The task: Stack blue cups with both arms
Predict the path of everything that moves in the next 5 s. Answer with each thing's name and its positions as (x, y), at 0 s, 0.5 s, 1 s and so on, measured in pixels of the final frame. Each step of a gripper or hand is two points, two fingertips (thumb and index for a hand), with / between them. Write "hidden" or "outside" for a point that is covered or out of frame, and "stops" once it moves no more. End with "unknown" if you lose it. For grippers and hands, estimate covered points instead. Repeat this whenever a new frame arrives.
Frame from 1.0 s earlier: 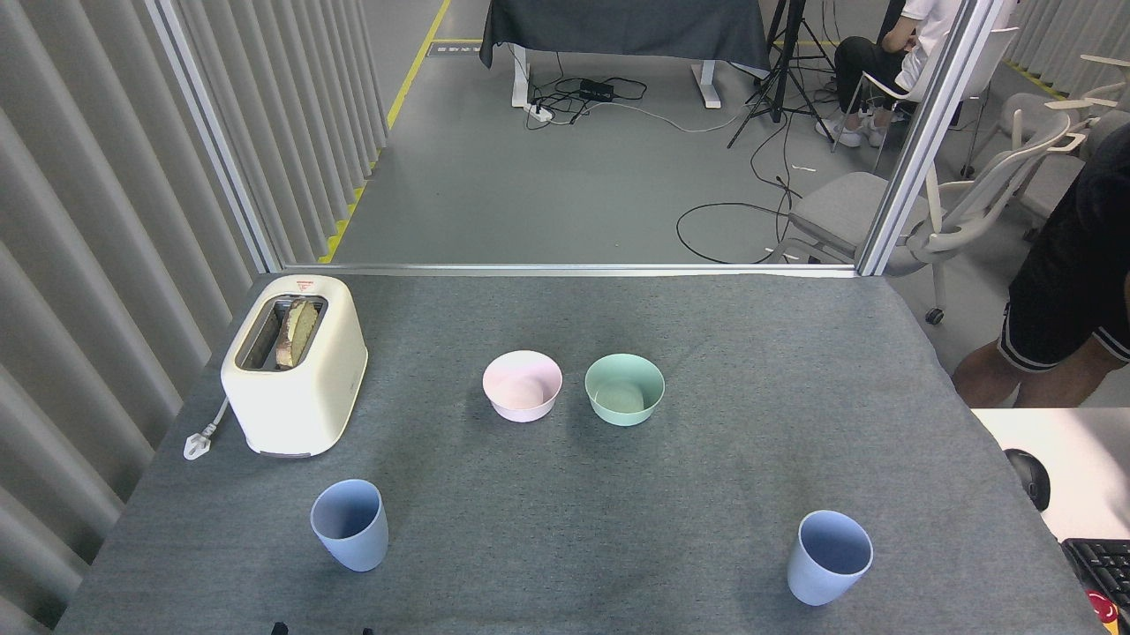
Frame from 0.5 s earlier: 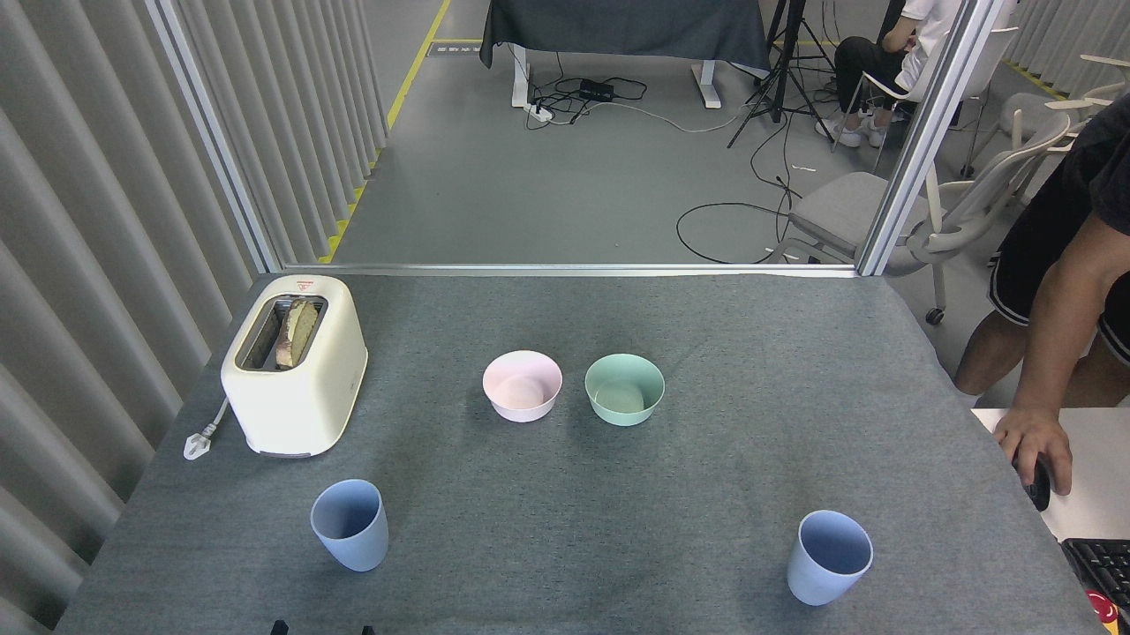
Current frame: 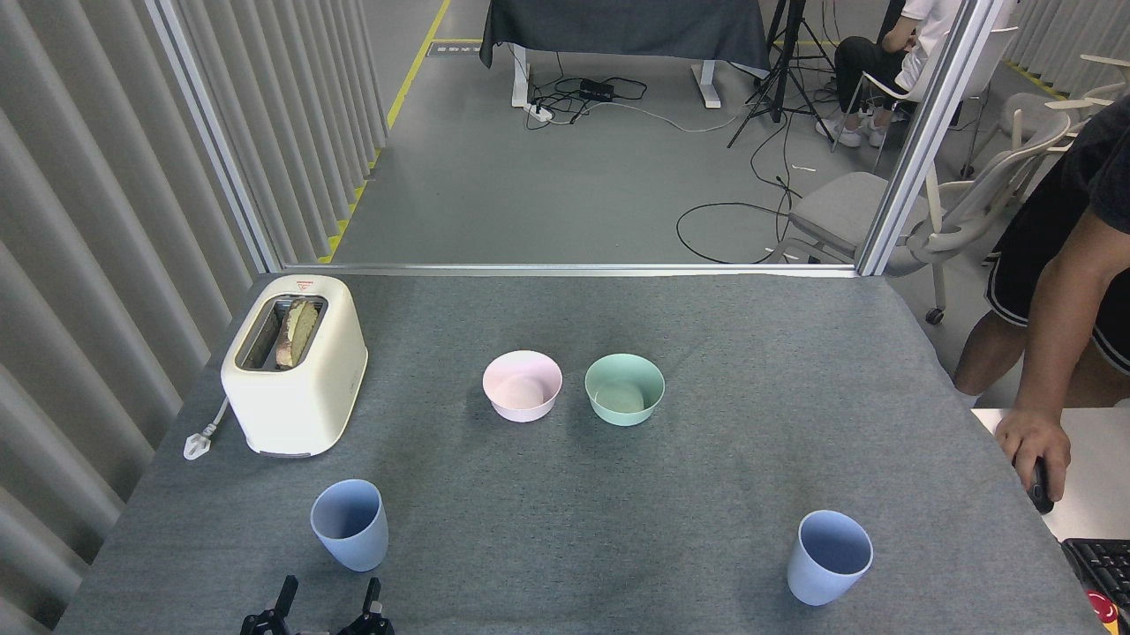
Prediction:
blue cup: (350, 524) (350, 524) (344, 517) (348, 512) (522, 515) (587, 539) (582, 548) stops
human hand: (1058, 497)/(1024, 490) (1059, 497)/(1026, 490) (1059, 497)/(1026, 490) (1059, 497)/(1026, 490) (1059, 497)/(1024, 489) (1051, 496)/(1019, 485) (1049, 496)/(1019, 484) (1049, 496)/(1019, 483) (1049, 496)/(1019, 483) (1058, 459)/(1028, 453) (1085, 353)/(1055, 365)
robot's left gripper: (310, 579)/(385, 583) (316, 547)/(388, 549) (323, 517)/(394, 519) (346, 503)/(390, 505) (528, 504)/(571, 527) (586, 524)/(628, 555) (568, 532)/(628, 576) (521, 570)/(583, 607) (381, 630)/outside outside outside
robot's right gripper: outside outside outside outside outside outside outside outside outside (872, 586)/(798, 589) (854, 558)/(782, 563)

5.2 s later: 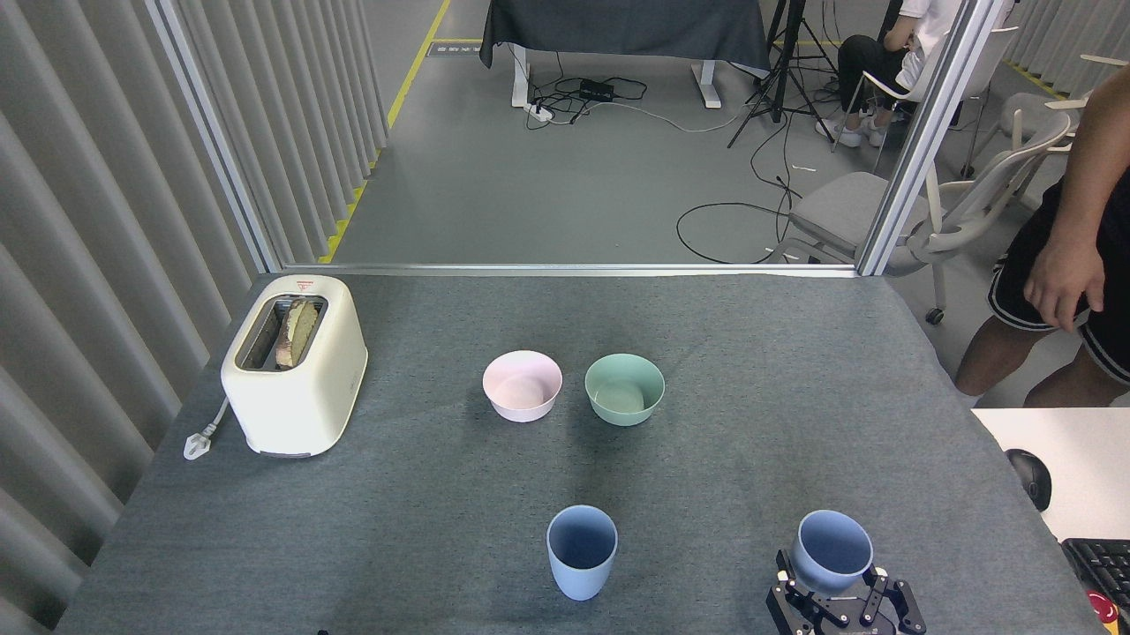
blue cup: (828, 556) (820, 521) (666, 459) (563, 455) (553, 490) (569, 487) (582, 497) (591, 507) (583, 527) stops
human hand: (1096, 309)/(1066, 328) (1063, 219)/(1031, 234) (986, 213)/(960, 224) (970, 217)/(946, 227) (1009, 219)/(979, 233) (1060, 218)/(1026, 234) (1080, 235)/(1042, 253) (1064, 236)/(1023, 255) (1018, 241)/(981, 260) (973, 258)/(940, 274) (973, 272)/(943, 291)
robot's left gripper: outside outside outside outside outside outside outside outside outside outside (327, 622)/(401, 633)
robot's right gripper: (851, 545)/(780, 550) (833, 517)/(787, 521) (676, 396)/(629, 411) (554, 438)/(504, 463) (564, 463)/(513, 488) (585, 456)/(533, 478) (593, 468)/(540, 490) (607, 477)/(553, 498) (612, 495)/(540, 524) (686, 434)/(607, 448) (859, 618)/(779, 617)

